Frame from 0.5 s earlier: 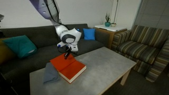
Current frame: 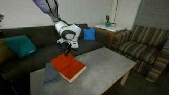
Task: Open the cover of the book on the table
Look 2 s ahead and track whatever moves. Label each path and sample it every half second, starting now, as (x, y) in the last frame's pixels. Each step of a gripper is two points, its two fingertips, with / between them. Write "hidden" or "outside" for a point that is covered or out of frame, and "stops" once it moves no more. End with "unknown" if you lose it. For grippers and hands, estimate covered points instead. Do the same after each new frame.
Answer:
gripper: (66, 56)/(66, 56) (66, 56)/(66, 55) (64, 55)/(67, 52) (63, 54)/(66, 49) (61, 53)/(65, 49)

